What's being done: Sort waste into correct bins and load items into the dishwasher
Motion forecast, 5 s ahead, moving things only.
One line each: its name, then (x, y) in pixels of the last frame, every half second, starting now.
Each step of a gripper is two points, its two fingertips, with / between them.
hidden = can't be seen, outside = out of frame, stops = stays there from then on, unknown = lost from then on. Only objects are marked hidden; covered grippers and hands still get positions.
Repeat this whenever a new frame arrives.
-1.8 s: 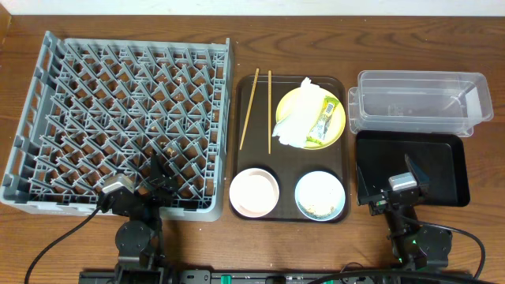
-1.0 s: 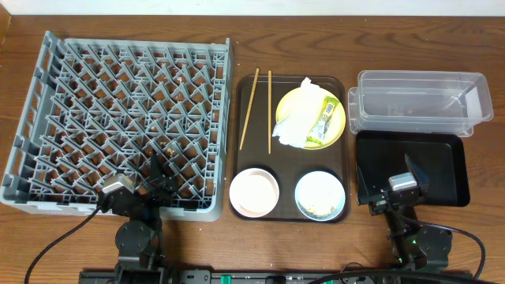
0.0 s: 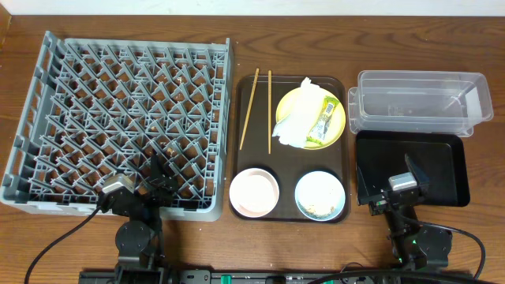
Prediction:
white paper napkin: (298, 114) (298, 114) (298, 114) (298, 114) (298, 114) (298, 114) (298, 114) (298, 114) (298, 114) (298, 116) (300, 104)
robot's left gripper: (122, 171)/(153, 156) (122, 171)/(153, 156) (122, 171)/(153, 156) (122, 171)/(153, 156) (123, 171)/(154, 156) (127, 154)/(160, 144) (137, 113)/(176, 101) (144, 113)/(181, 100) stops
robot's right gripper: (359, 167)/(403, 156) (359, 167)/(403, 156) (359, 167)/(403, 156) (359, 167)/(403, 156) (358, 166)/(402, 156) (364, 141)/(410, 127) (350, 102)/(388, 89) (330, 85)/(361, 78) (292, 94)/(314, 96) (296, 111)/(304, 112) (308, 86)/(308, 86)

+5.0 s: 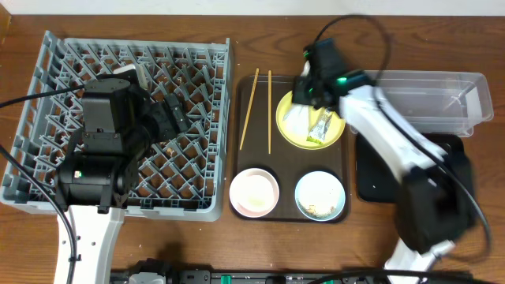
white paper napkin: (300, 104) (392, 89) (396, 112) (398, 115) stops
green and yellow snack wrapper: (323, 120) (323, 120) (323, 120) (323, 120) (323, 120) (332, 106) (393, 94) (391, 102) hidden hidden (384, 100)
robot's left gripper: (145, 113)/(182, 100) (145, 113)/(182, 100) (145, 113)/(182, 100) (145, 113)/(182, 100) (145, 113)/(182, 100) (145, 113)/(182, 100) (145, 113)/(182, 100) (145, 113)/(183, 100) (145, 113)/(183, 100) (151, 120)/(191, 107) (153, 128)/(193, 115)
robot's right gripper: (308, 86)/(308, 86) (420, 72)/(420, 72) (408, 76)/(415, 85) (322, 90)/(336, 92) (318, 116)/(331, 118) (324, 117)/(324, 117) (407, 85)/(407, 85) (401, 88)/(407, 96) (347, 103)/(360, 105) (299, 140)/(311, 134) (310, 166)/(323, 164)

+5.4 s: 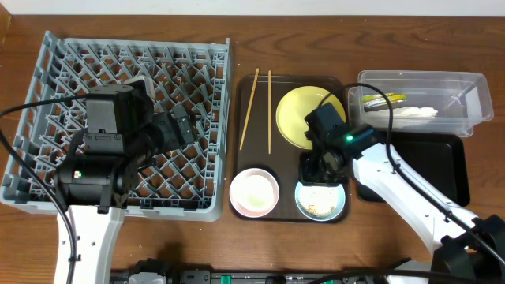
light blue bowl: (320, 196) (322, 194) (324, 192) (326, 177) (362, 150) (370, 147) (377, 145) (383, 144) stops
rice and food scraps: (320, 199) (321, 197) (323, 196) (326, 180) (364, 156) (373, 165) (381, 173) (387, 178) stops
robot's right gripper: (301, 179)/(313, 180) (292, 180)/(305, 184) (301, 186)/(301, 186) (303, 171)/(303, 171) (346, 142)/(346, 142) (370, 139)/(370, 139) (378, 143)/(378, 143) (379, 141)/(379, 141) (381, 142)/(381, 142) (380, 145)/(380, 145) (381, 141)/(381, 141)

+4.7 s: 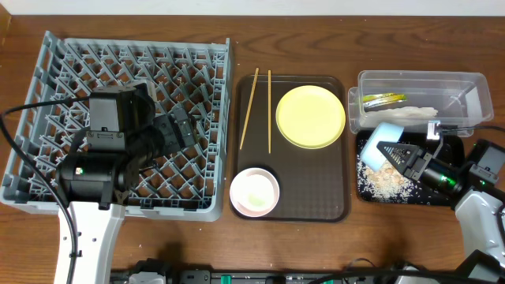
light blue bowl: (382, 146) (383, 141) (376, 151) (335, 158) (322, 183) stops
robot's left gripper: (154, 133)/(193, 120) (154, 133)/(193, 120) (154, 133)/(193, 120) (154, 133)/(193, 120) (154, 133)/(193, 120) (190, 135)/(229, 135) (235, 116)/(265, 119) (258, 94)/(279, 98) (252, 104)/(271, 107) (166, 110)/(206, 106) (179, 124)/(216, 118)
robot's right gripper: (380, 144)/(380, 144) (382, 140)/(382, 140) (372, 147)/(372, 147) (315, 163)/(315, 163) (300, 189)/(315, 185) (329, 117)/(349, 118) (333, 120)/(355, 123) (333, 121)/(355, 124) (328, 124)/(352, 126) (272, 167)/(287, 161) (268, 182)/(268, 182)

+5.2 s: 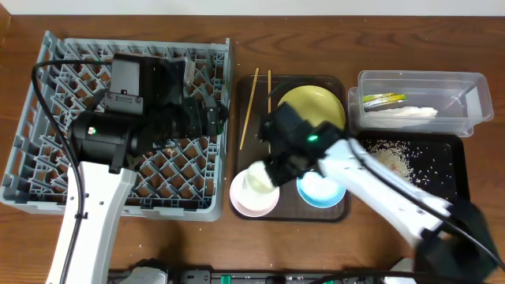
white cup: (260, 180) (297, 109) (287, 117) (275, 117) (214, 116) (105, 163) (94, 178) (105, 187) hidden (107, 189) (107, 189)
robot's left gripper: (191, 115)/(227, 111) (241, 93)/(264, 101) (264, 108)/(276, 120) (279, 116)/(288, 128) (187, 120)/(212, 113) (89, 177)/(113, 153) (84, 188)/(103, 161) (95, 188)/(114, 159) (149, 124)/(179, 113) (239, 105)/(265, 110) (257, 98)/(274, 102)
robot's right gripper: (273, 173)/(273, 173) (315, 98)/(315, 98) (301, 100)/(301, 100) (294, 103)/(294, 102) (315, 99)/(326, 93) (313, 122)/(331, 116) (313, 122)/(332, 116) (313, 126)/(333, 120) (315, 120)/(337, 118) (353, 119)/(380, 128) (354, 124)/(383, 134)

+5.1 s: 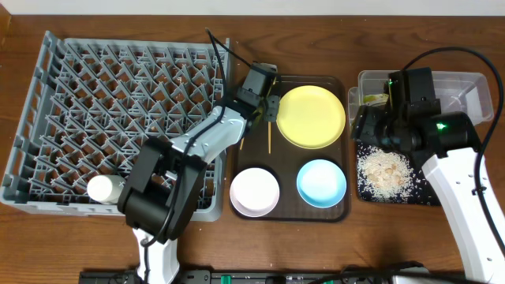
wooden chopstick: (269, 112) (268, 112) (247, 116) (221, 122) (205, 125) hidden hidden hidden hidden hidden hidden
wooden chopstick: (249, 109) (249, 109) (249, 109) (249, 109) (249, 109) (249, 109) (249, 109) (252, 110) (254, 108) (236, 112) (211, 129)
robot's left gripper: (258, 97)/(275, 100) (262, 101)/(273, 103) (265, 106)/(268, 107) (223, 101)/(226, 102) (202, 112)/(210, 112) (232, 92)/(246, 94) (249, 97)/(263, 101) (248, 102)/(261, 106) (258, 108)/(260, 108) (229, 97)/(232, 98) (210, 123)/(217, 124)
robot's right gripper: (354, 125)/(382, 135) (351, 127)/(380, 137) (339, 129)/(368, 136) stops

